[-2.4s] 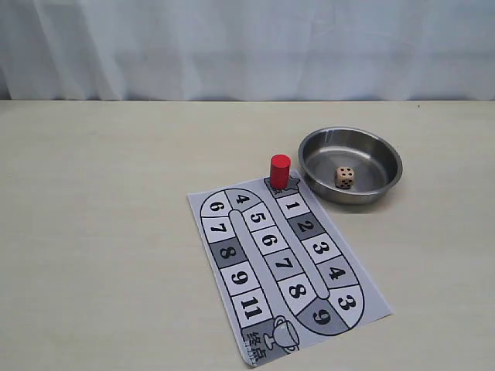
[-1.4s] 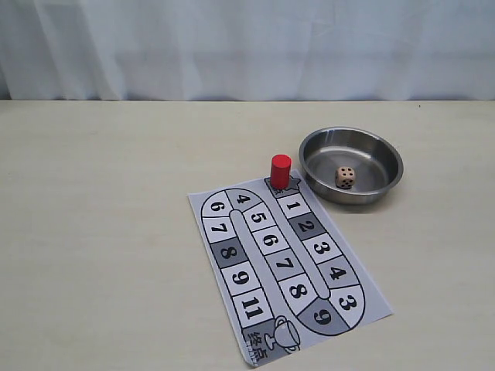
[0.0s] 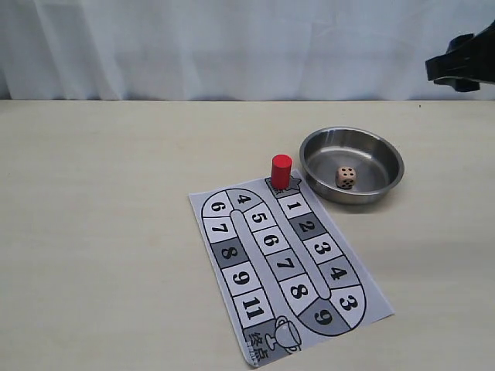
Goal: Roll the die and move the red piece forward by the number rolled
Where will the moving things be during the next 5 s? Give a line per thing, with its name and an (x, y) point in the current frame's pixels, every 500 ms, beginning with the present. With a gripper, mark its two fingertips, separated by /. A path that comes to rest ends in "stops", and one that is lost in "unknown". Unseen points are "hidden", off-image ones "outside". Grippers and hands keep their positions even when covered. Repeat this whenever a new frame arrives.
wooden die: (345, 177) (345, 177) (345, 177) (345, 177) (345, 177) (346, 177) (353, 174) (385, 162) (427, 201) (383, 236) (247, 271)
robot's right gripper: (438, 71)/(482, 62) (383, 112)/(417, 107) (366, 136)/(397, 131) (345, 153)/(374, 152) (329, 173)/(356, 169) (336, 172)/(364, 166) (341, 175)/(360, 171) (378, 157)/(401, 154) (474, 214)/outside (380, 219)/(424, 222) (410, 219)/(455, 221)

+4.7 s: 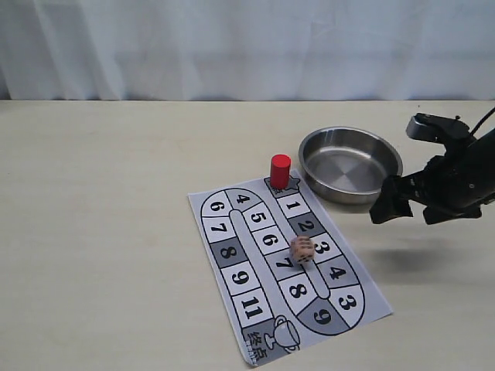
wooden die: (302, 249) (243, 278) (233, 291) stops
robot's right gripper: (375, 216)/(426, 218) (425, 221)/(455, 222) (393, 214)/(417, 216) (347, 204)/(350, 203) (281, 256)/(283, 253) (271, 308)/(272, 305) (259, 316)/(260, 313) (257, 317)/(259, 314) (257, 316)/(259, 313) (278, 210)/(281, 208) (277, 143)/(300, 134)

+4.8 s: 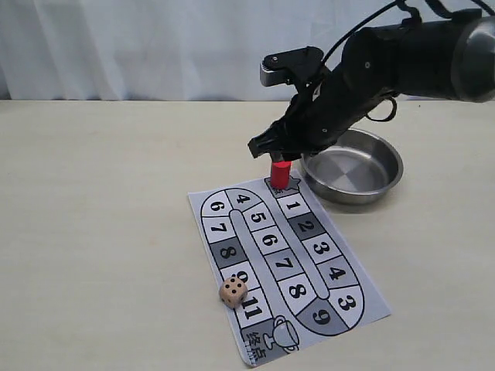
red cylindrical game piece: (280, 172) (280, 172) (280, 172) (280, 172) (281, 170) (282, 169) (292, 181) (292, 191) (295, 199) (300, 205) (308, 209)
robot's right gripper: (272, 159)/(294, 151) (271, 161)/(301, 141) (263, 162)/(290, 142) (261, 176)/(287, 158) (267, 179)/(285, 167) (271, 177)/(286, 166) (284, 185)/(300, 173) (281, 199)/(297, 188) (287, 194)/(304, 183) (292, 216)/(309, 204) (294, 214)/(312, 203)

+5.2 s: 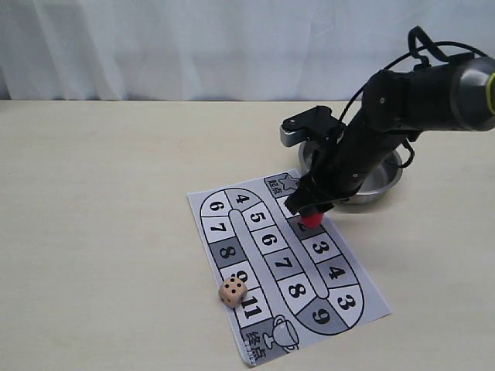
red cylindrical game piece: (312, 209) (323, 234) (324, 217) (333, 229) (331, 254) (329, 259) hidden hidden (330, 256) stops
robot's right gripper: (301, 212)/(319, 201) (312, 237)/(331, 225) (312, 229)/(332, 217) (323, 227)/(344, 215) (317, 257)/(338, 242) (317, 264)/(338, 251) (312, 259)/(346, 243) (326, 224)/(363, 215) (430, 185)/(433, 185) (483, 189)/(486, 188) outside

